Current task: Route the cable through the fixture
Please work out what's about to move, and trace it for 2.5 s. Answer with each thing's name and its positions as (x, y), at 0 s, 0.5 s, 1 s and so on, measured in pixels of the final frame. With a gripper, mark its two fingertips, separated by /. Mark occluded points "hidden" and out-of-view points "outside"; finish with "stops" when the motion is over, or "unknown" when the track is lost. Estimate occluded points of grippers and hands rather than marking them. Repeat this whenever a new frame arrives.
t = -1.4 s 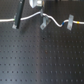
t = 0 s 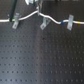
white cable: (42, 15) (43, 16) (44, 16) (43, 16) (43, 15) (43, 15)
robot gripper: (39, 15)/(40, 13) (41, 18)/(42, 15) (42, 18)/(44, 16) (42, 18)/(44, 15) (42, 17)/(43, 15) (42, 16)/(43, 14)

